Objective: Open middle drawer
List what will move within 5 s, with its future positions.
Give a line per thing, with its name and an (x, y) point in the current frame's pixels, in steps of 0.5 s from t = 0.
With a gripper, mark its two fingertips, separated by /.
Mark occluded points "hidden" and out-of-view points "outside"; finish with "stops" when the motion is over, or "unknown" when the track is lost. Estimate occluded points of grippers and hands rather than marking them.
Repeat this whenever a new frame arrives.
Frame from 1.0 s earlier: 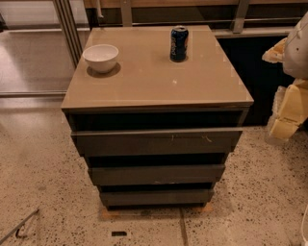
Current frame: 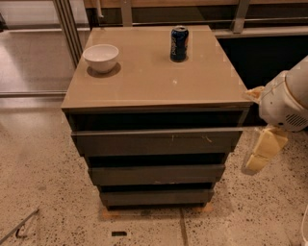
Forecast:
robot gripper: (244, 94)/(248, 172) (232, 109)/(236, 181) (229, 121)/(235, 191) (221, 138)/(231, 203) (213, 151)/(223, 210) (209, 159)/(218, 215) (206, 162)/(215, 216) (203, 163)/(211, 215) (199, 162)/(207, 210) (194, 160)/(201, 208) (189, 159)/(196, 204)

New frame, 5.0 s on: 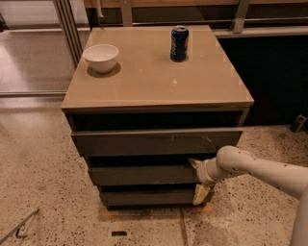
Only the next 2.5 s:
dark gray middle drawer: (157, 174) (157, 174) (157, 174) (157, 178) (157, 181) (157, 183)
robot gripper: (189, 159)/(196, 204) (188, 158)/(194, 201) (188, 158)/(193, 200) (189, 163)/(197, 207) (190, 168)/(200, 213) (191, 172)/(203, 217)

